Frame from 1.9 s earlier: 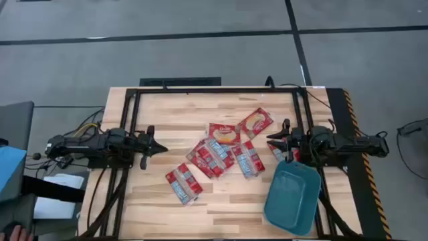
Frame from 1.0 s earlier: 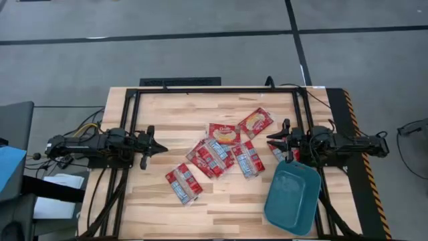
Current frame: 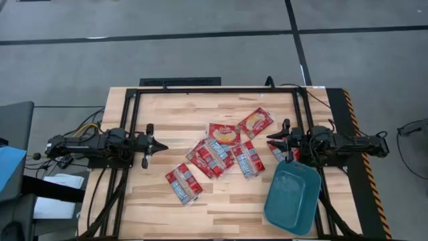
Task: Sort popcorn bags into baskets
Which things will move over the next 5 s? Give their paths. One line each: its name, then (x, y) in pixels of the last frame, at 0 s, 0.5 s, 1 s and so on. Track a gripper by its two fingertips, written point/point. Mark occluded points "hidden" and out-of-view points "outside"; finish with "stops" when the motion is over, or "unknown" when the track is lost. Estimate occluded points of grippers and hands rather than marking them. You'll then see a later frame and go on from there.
red popcorn bag: (284, 150) (284, 150) (284, 150) (284, 150) (284, 150) (284, 150) (284, 150) (283, 149) (277, 143) (263, 136) (261, 144)
robot's left gripper: (168, 147)/(168, 147) (168, 140)/(168, 140) (166, 128)/(166, 128) (165, 125)/(165, 125) (159, 116)/(160, 116) (160, 118)/(162, 120) stops
robot's right gripper: (267, 142)/(267, 137) (267, 141)/(267, 136) (271, 138)/(270, 133) (278, 112)/(281, 108) (276, 117)/(285, 111) (277, 138)/(287, 131) (279, 150)/(288, 143) (280, 148)/(283, 146) (271, 135)/(271, 135) (261, 127)/(262, 127) (250, 137)/(250, 137)

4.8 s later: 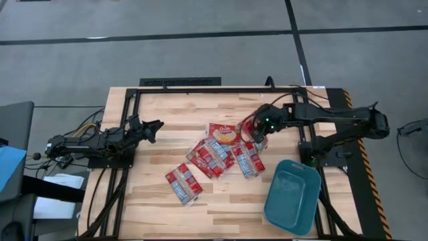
red popcorn bag: (255, 136) (270, 157) (286, 178) (288, 186) (291, 191) (289, 197) (288, 200) stops
red popcorn bag: (248, 159) (248, 159) (248, 159) (248, 159) (248, 159) (248, 159) (248, 159) (248, 159) (248, 159) (244, 157) (239, 155)
robot's right gripper: (254, 129)/(254, 129) (260, 160)/(260, 160) (286, 184)/(286, 184) (288, 193)/(288, 193) (293, 197)/(292, 197) (292, 201)/(288, 198) (279, 193)/(277, 185) (248, 157)/(255, 150) (249, 158)/(260, 151) (244, 156)/(253, 152) (243, 153)/(243, 153)

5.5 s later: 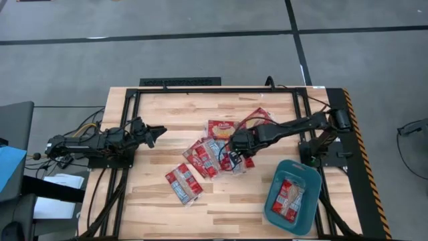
red popcorn bag: (239, 155) (257, 177) (279, 188) (287, 193) (288, 195) stops
robot's right gripper: (242, 155)/(242, 155) (260, 176)/(260, 176) (290, 194)/(291, 193) (300, 194)/(301, 194) (296, 195)/(297, 195) (296, 196)/(299, 196) (293, 194)/(301, 193) (255, 154)/(264, 150) (242, 137)/(251, 129) (249, 138)/(255, 129) (252, 136)/(252, 135)

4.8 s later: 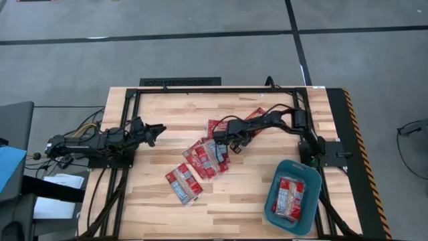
red popcorn bag: (255, 123) hidden hidden hidden hidden (266, 174) (277, 186) (283, 197) (286, 205) stops
robot's right gripper: (251, 136)/(253, 133) (246, 136)/(246, 136) (245, 140)/(246, 140) (251, 144)/(251, 144) (258, 158)/(258, 158) (272, 178)/(272, 178) (284, 192)/(284, 192) (292, 207)/(292, 207) (295, 222)/(295, 222) (306, 202)/(306, 201) (307, 196)/(309, 195)

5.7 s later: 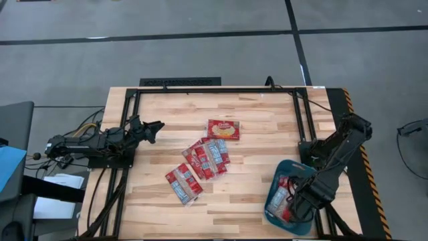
red popcorn bag: (283, 205) (284, 206) (285, 205) (286, 204) (289, 203) (292, 201) (294, 200) (295, 200) (295, 200) (295, 199) (293, 196)
robot's right gripper: (307, 193)/(312, 189) (277, 195)/(281, 192) (273, 199)/(276, 197) (279, 202)/(281, 199) (292, 203)/(294, 200) (285, 195)/(288, 193) (274, 186)/(276, 184) (276, 187)/(278, 185) (282, 187)/(283, 185) (278, 190)/(280, 187) (286, 218)/(287, 216)

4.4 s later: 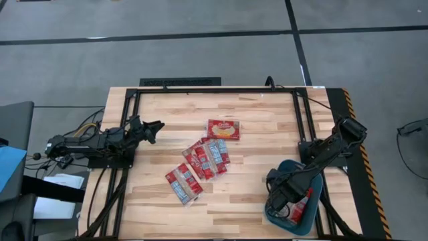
red popcorn bag: (288, 201) (289, 202) (290, 204) (292, 203) (292, 203) (292, 203) (293, 202) (297, 198) (295, 194) stops
red popcorn bag: (290, 196) (291, 197) (292, 199) (293, 198) (293, 198) (293, 198) (294, 197) (297, 193) (295, 190) stops
red popcorn bag: (296, 201) (293, 195) (293, 195) (294, 193) (294, 193) (294, 192) (295, 191) (296, 187) (296, 185) (295, 187) (293, 189)
teal plastic basket: (294, 197) (293, 199) (294, 201) (296, 199) (296, 199) (296, 199) (297, 199) (300, 194) (298, 190) stops
robot's right gripper: (281, 187)/(283, 184) (283, 216)/(285, 214) (290, 211)/(291, 211) (282, 211)/(282, 211) (281, 200)/(282, 199) (296, 200)/(297, 199) (290, 206)/(291, 205) (300, 193)/(301, 192) (293, 175)/(294, 174) (294, 167)/(294, 167) (288, 179)/(288, 179)

